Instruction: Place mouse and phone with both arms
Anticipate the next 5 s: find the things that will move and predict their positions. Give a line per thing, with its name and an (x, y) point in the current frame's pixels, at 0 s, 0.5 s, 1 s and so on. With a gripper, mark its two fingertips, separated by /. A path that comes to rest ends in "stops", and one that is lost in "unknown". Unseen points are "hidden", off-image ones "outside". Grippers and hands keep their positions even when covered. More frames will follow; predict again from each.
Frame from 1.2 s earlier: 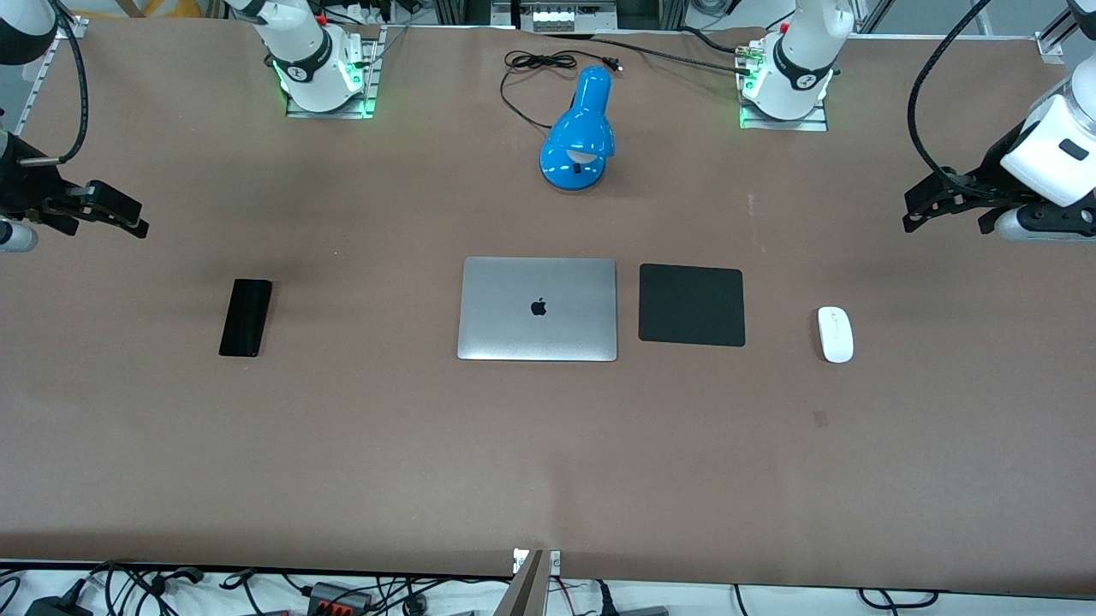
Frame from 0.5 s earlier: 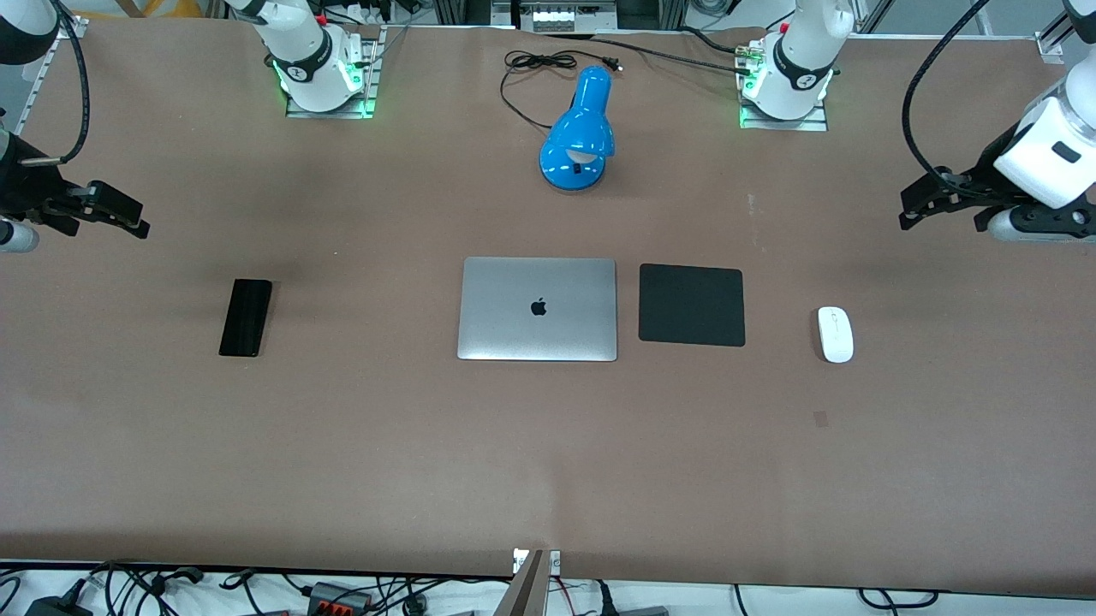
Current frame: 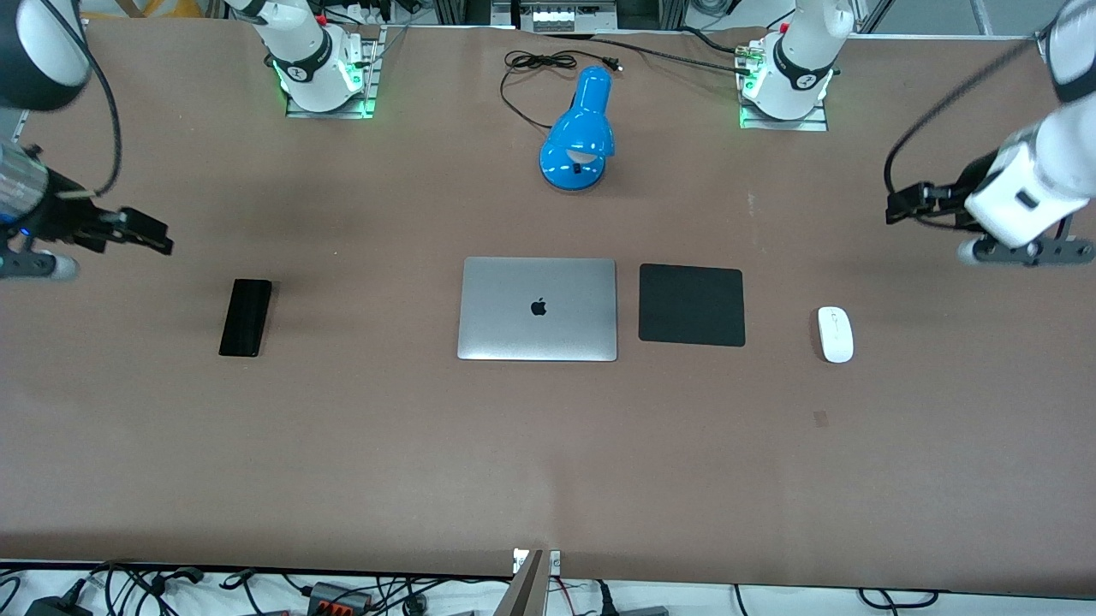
black phone: (245, 318) (245, 318) (245, 318) (245, 318) (245, 318) (245, 318) (245, 318) (246, 319) (248, 325) (290, 326) (362, 319)
white computer mouse: (836, 334) (836, 334) (836, 334) (836, 334) (836, 335) (832, 338) (798, 331) (715, 308) (699, 305) stops
robot's left gripper: (890, 218)/(953, 219) (849, 302)/(900, 304) (814, 331)/(859, 332) (810, 333)/(853, 335) (813, 332)/(853, 334) (820, 342)/(849, 344) (781, 330)/(811, 333) (694, 306)/(722, 309) (683, 302)/(713, 306) (685, 311)/(727, 316) (728, 315)/(778, 322)
robot's right gripper: (107, 249)/(168, 250) (156, 291)/(210, 294) (190, 304)/(236, 309) (203, 314)/(247, 320) (215, 313)/(257, 320) (222, 315)/(264, 321) (225, 314)/(266, 320) (230, 315)/(264, 319) (221, 321)/(256, 326) (271, 328)/(309, 328) (344, 320)/(381, 318)

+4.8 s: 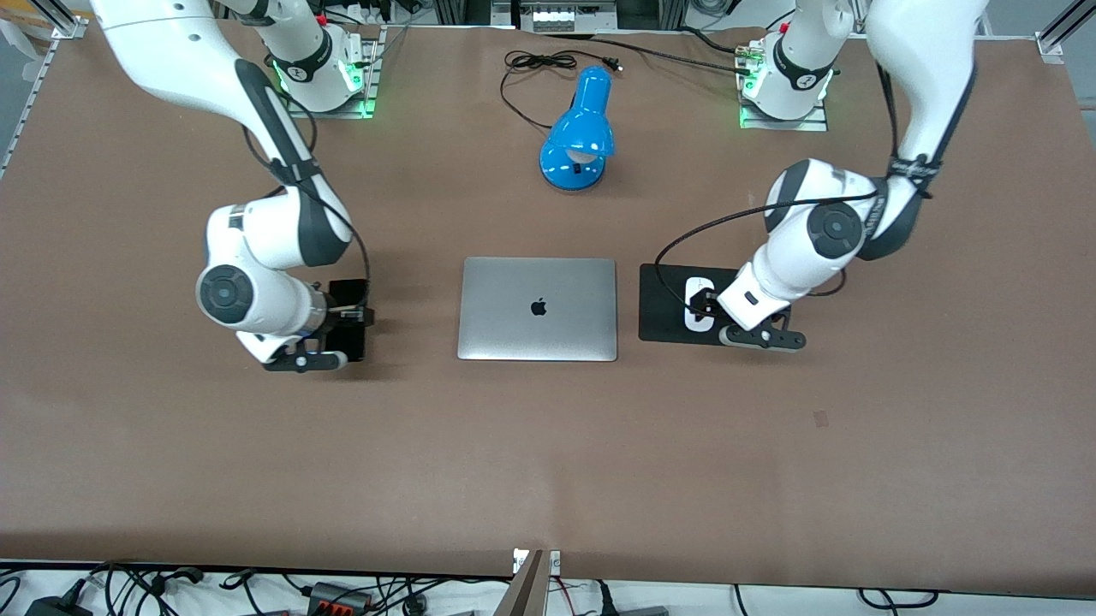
black phone: (346, 320) (384, 318) (410, 313) (422, 312) stops
robot's left gripper: (698, 317)/(743, 322) (778, 309)/(836, 316) (871, 286)/(942, 286) (926, 240)/(995, 243) (914, 227)/(983, 231) (902, 225)/(972, 232) stops
robot's right gripper: (325, 321)/(362, 320) (366, 317)/(402, 317) (391, 312)/(427, 311) (402, 311)/(438, 310) (404, 312)/(439, 312) (401, 312)/(441, 313) (376, 331)/(425, 332) (287, 334)/(347, 335) (166, 320)/(232, 325) (55, 283)/(123, 288) (82, 278)/(147, 281)

